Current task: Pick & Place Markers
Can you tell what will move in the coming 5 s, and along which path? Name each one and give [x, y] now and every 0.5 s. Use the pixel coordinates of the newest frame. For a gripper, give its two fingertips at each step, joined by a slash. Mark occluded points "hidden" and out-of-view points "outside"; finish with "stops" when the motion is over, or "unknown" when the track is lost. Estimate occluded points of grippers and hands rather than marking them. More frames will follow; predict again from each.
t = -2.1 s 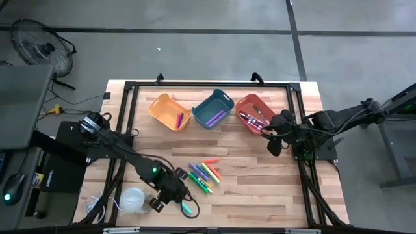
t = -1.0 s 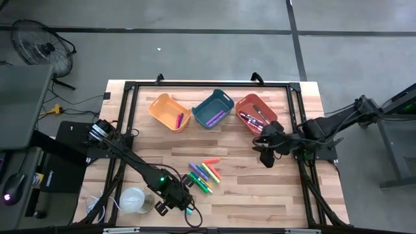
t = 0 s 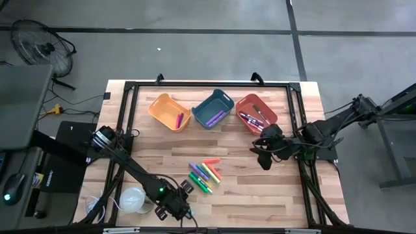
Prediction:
teal marker: [186, 207] [191, 208] [192, 206] [196, 196] [208, 164] [218, 118] [218, 91] [216, 96] [213, 100] [212, 107] [211, 113]
robot's left gripper: [185, 200]/[179, 206] [185, 197]/[181, 201] [186, 196]/[185, 198] [193, 188]/[191, 191] [201, 163]/[201, 165] [217, 119]/[218, 121] [212, 96]/[214, 98] [212, 105]/[214, 106] [206, 107]/[208, 108] stops
robot's right gripper: [250, 150]/[252, 144] [249, 152]/[251, 146] [249, 152]/[251, 146] [250, 151]/[252, 145] [250, 151]/[253, 145] [257, 146]/[260, 141] [264, 144]/[268, 139] [266, 136]/[270, 131] [266, 132]/[270, 127] stops

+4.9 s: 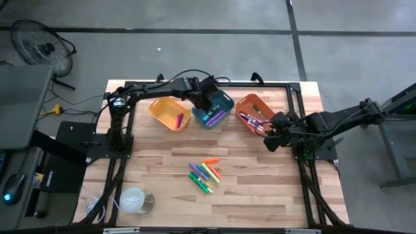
orange marker: [211, 161] [211, 161] [211, 161] [211, 161] [211, 161] hidden hidden hidden hidden hidden [203, 136]
robot's left gripper: [206, 106]/[209, 108] [207, 113]/[211, 116] [209, 127]/[210, 131] [191, 135]/[192, 137] [177, 148]/[177, 150] [175, 154]/[175, 156] stops
robot's right gripper: [265, 132]/[269, 127] [265, 133]/[268, 128] [257, 141]/[260, 135] [232, 150]/[233, 144] [218, 163]/[218, 156] [215, 166]/[215, 159] [214, 163]/[213, 156] [214, 166]/[213, 159] [215, 164]/[215, 162] [214, 162]/[214, 161] [207, 149]/[208, 149]

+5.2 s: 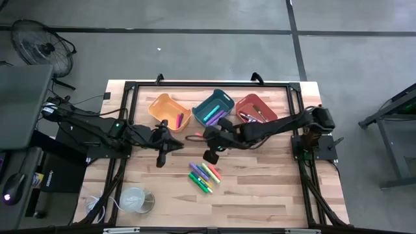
orange marker: [203, 136] [204, 122] [209, 120] [208, 114] [209, 115] [204, 109] [200, 103] [186, 103] [173, 107] [168, 116] [167, 120]
robot's left gripper: [184, 145]/[184, 147] [191, 130]/[192, 132] [200, 112]/[201, 119] [211, 111]/[212, 119] [212, 113]/[212, 115] [213, 113]/[213, 115] [207, 103]/[207, 104] [187, 98]/[188, 98] [174, 107]/[175, 108] [175, 115]/[176, 116] [173, 116]/[176, 119]
robot's right gripper: [205, 141]/[206, 140] [206, 125]/[207, 124] [211, 122]/[211, 120] [210, 117]/[211, 116] [210, 117]/[211, 116] [211, 120]/[212, 114] [222, 117]/[226, 107] [235, 117]/[240, 108] stops

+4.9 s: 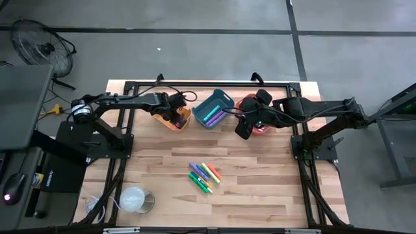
robot's left gripper: [173, 116]/[176, 118] [176, 117]/[179, 119] [182, 113]/[184, 116] [178, 131]/[179, 136] [168, 135]/[168, 140] [160, 130]/[160, 135] stops
robot's right gripper: [235, 116]/[241, 107] [235, 116]/[241, 107] [229, 121]/[234, 113] [203, 131]/[207, 122] [195, 150]/[199, 141] [196, 153]/[201, 145] [210, 166]/[215, 159] [215, 177]/[220, 170] [217, 176]/[222, 170] [220, 173]/[223, 168] [223, 170]/[224, 169]

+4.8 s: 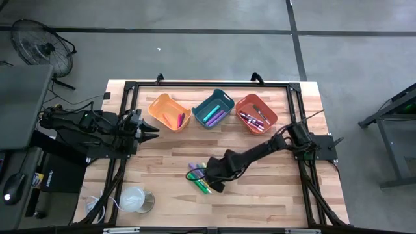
red-orange marker: hidden hidden hidden [201, 127] [196, 126] [190, 124] [190, 120] stops
robot's left gripper: [160, 131]/[159, 135] [160, 130]/[159, 134] [160, 130]/[159, 134] [162, 126]/[162, 130] [171, 125]/[170, 131] [182, 116]/[182, 127] [190, 111]/[190, 121] [191, 113]/[191, 121] [191, 117]/[191, 119] [192, 118]/[192, 120] [194, 117]/[194, 124]
robot's right gripper: [223, 171]/[224, 169] [223, 170]/[223, 169] [221, 157]/[221, 156] [208, 137]/[209, 136] [198, 124]/[198, 123] [193, 127]/[193, 126] [193, 125]/[193, 124] stops

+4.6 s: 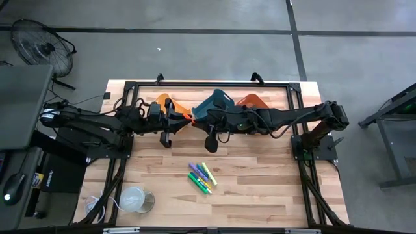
red-orange marker: [190, 118] [190, 119] [190, 119] [190, 119] [189, 114] [179, 103] [172, 110] [170, 117] stops
robot's left gripper: [192, 118]/[192, 120] [195, 116]/[194, 124] [194, 119]/[194, 121] [194, 119]/[194, 121] [192, 110]/[193, 111] [181, 101]/[182, 102] [175, 110]/[176, 111] [175, 115]/[177, 116] [178, 112]/[180, 113] [177, 105]/[178, 108] [171, 117]/[171, 120]
robot's right gripper: [193, 122]/[193, 122] [193, 121]/[193, 121] [193, 123]/[193, 122] [192, 124]/[194, 120] [207, 113]/[211, 105] [227, 113]/[232, 106] [231, 116]/[236, 109] [229, 126]/[233, 119] [220, 127]/[224, 121] [204, 136]/[207, 130] [195, 149]/[198, 143]

